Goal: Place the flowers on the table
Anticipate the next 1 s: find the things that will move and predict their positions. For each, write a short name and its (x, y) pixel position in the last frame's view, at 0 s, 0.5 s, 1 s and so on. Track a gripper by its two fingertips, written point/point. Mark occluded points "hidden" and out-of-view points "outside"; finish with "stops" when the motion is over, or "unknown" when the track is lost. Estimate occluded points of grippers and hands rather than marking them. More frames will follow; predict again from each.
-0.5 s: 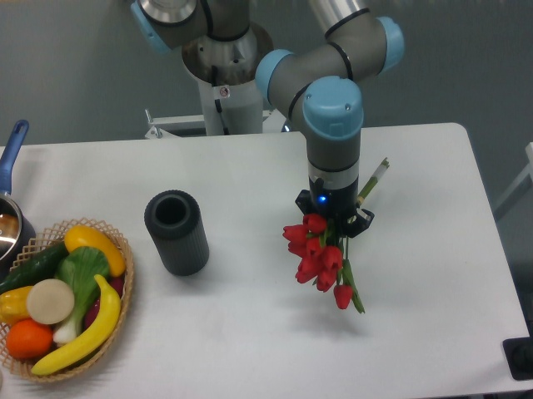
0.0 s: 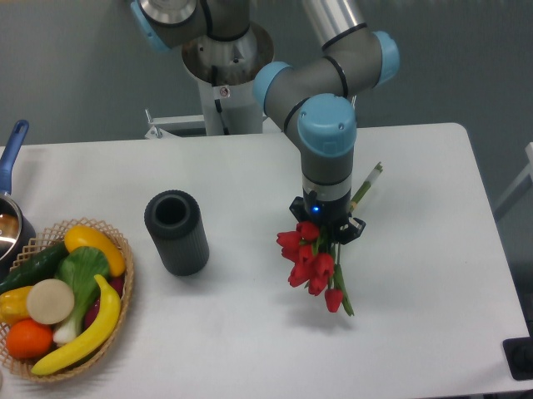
red tulip bouquet: (321, 250) (309, 259) (277, 258)
robot gripper: (320, 240)/(333, 245) (310, 248)/(323, 253) (297, 241)/(346, 258)

